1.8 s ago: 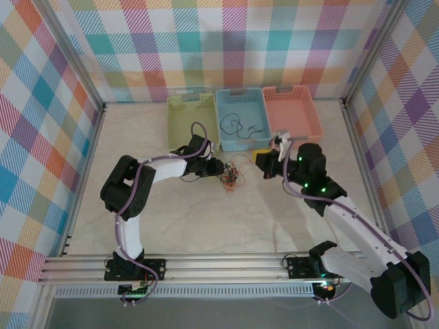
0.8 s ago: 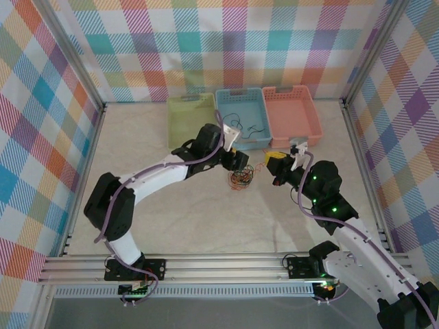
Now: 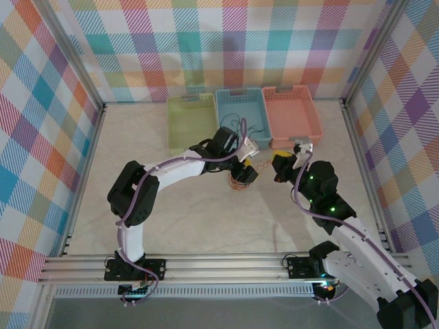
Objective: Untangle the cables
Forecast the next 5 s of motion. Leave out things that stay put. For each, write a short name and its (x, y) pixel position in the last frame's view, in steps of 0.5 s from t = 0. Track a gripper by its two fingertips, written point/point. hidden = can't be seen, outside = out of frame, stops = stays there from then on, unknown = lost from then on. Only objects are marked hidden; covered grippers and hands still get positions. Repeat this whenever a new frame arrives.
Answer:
orange cable: (249, 174) (250, 173) (257, 169) (264, 165) (279, 162) (325, 167) (344, 173) (287, 157) (285, 171) (289, 175) (290, 178)
robot's right gripper: (274, 153)/(274, 152) (275, 153)/(275, 153) (275, 153)/(275, 153) (276, 154)/(276, 154) (302, 144)/(302, 144) (342, 135)/(343, 135) (352, 124)/(353, 123) (295, 149)/(295, 149) (298, 152)/(299, 152) (305, 154)/(306, 154) (311, 157)/(311, 157)

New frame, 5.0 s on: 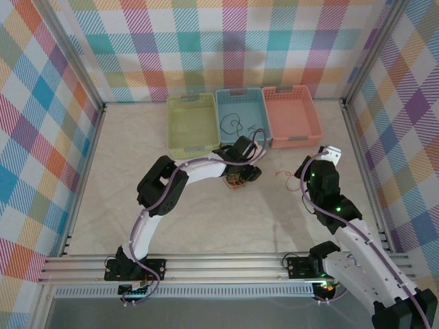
orange cable: (290, 178) (291, 178) (292, 178) (292, 178) (292, 178) (287, 177) (276, 175) (265, 182) (260, 182) (255, 183) (250, 184)
robot's left gripper: (248, 163)/(257, 173) (240, 147)/(253, 156) (266, 158)/(276, 163) (272, 167)/(283, 171) (273, 171)/(280, 173) (278, 171)/(278, 171) (255, 160)/(255, 160) (236, 145)/(236, 145) (230, 144)/(230, 144) (225, 142)/(225, 142) (220, 146)/(221, 146)
robot's right gripper: (311, 157)/(311, 157) (310, 160)/(311, 160) (313, 159)/(313, 160) (312, 160)/(312, 160) (312, 160)/(312, 160) (311, 160)/(311, 160) (300, 160)/(301, 160) (267, 160)/(279, 160) (248, 165)/(256, 161) (233, 177)/(239, 167) (226, 178)/(231, 166)

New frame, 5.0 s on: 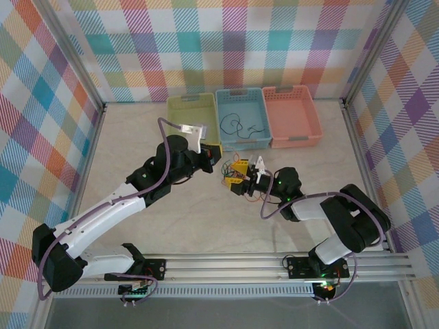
orange cable: (250, 184) (249, 185) (245, 184) (239, 185) (235, 189) stops
robot's left gripper: (220, 147)/(221, 147) (221, 151)/(221, 151) (215, 154)/(215, 154) (179, 171)/(199, 176) (199, 178)/(214, 185) (213, 188)/(221, 192) (219, 191)/(220, 191) (223, 196)/(223, 196) (223, 199)/(223, 199) (227, 199)/(227, 199) (231, 195)/(231, 195)
robot's right gripper: (226, 178)/(231, 166) (223, 171)/(227, 163) (226, 167)/(226, 167) (226, 176)/(226, 176) (226, 198)/(226, 197) (226, 200)/(226, 199) (226, 201)/(226, 201) (225, 203)/(225, 202) (230, 192)/(230, 192) (231, 190)/(231, 189) (232, 189)/(232, 189)

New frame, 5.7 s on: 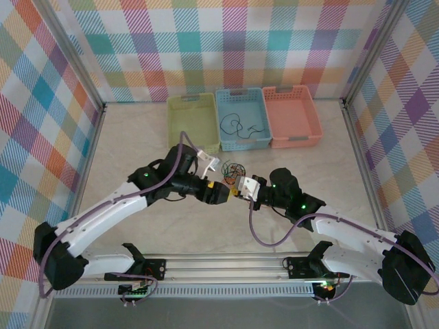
robot's left gripper: (217, 188)/(230, 195) (218, 177)/(226, 183) (223, 184)/(226, 187) (222, 187)/(229, 194) (215, 193)/(224, 198) (223, 192)/(223, 192) (227, 197)/(227, 197) (229, 199)/(230, 199) (233, 194)/(233, 194) (238, 191)/(238, 192) (233, 190)/(233, 190)
robot's right gripper: (232, 189)/(232, 189) (230, 197)/(230, 196) (229, 200)/(229, 199) (230, 199)/(230, 198) (229, 196)/(229, 196) (229, 196)/(229, 196) (231, 196)/(231, 196) (232, 193)/(232, 192) (232, 194)/(232, 194) (234, 193)/(234, 193) (233, 197)/(235, 188)

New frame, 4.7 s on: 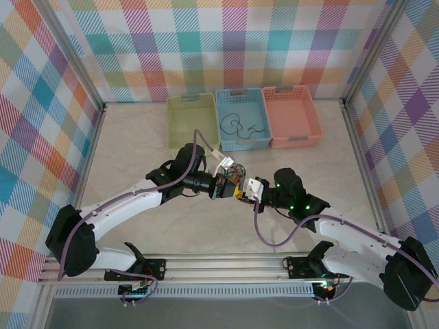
robot's left gripper: (240, 190)/(240, 190) (228, 188)/(228, 188) (222, 187)/(222, 187) (219, 191)/(219, 191) (221, 192)/(221, 192) (222, 192)/(222, 192) (222, 192)/(222, 192) (222, 192)/(222, 192) (222, 192)/(222, 193) (221, 192)/(221, 192) (218, 188)/(218, 188)
robot's right gripper: (234, 193)/(234, 192) (233, 202)/(236, 185) (238, 200)/(241, 189) (233, 189)/(235, 184) (228, 186)/(229, 181) (227, 194)/(228, 186) (229, 194)/(230, 185) (228, 195)/(230, 184) (226, 192)/(228, 181) (227, 188)/(230, 177) (234, 186)/(238, 177)

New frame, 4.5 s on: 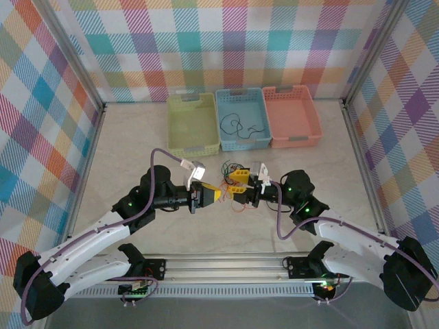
robot's left gripper: (221, 192)/(221, 192) (218, 188)/(218, 188) (215, 184)/(215, 184) (214, 184)/(214, 184) (213, 186)/(213, 186) (212, 188)/(212, 188) (211, 190)/(211, 191) (211, 191)/(211, 191) (213, 192)/(213, 192) (220, 198)/(220, 198) (223, 202)/(223, 202)
robot's right gripper: (227, 188)/(230, 177) (234, 186)/(238, 177) (222, 189)/(223, 186) (218, 179)/(219, 176) (222, 179)/(222, 179) (222, 190)/(224, 183) (222, 191)/(224, 181) (220, 186)/(220, 186) (221, 190)/(221, 190) (224, 196)/(224, 195) (227, 187)/(227, 186)

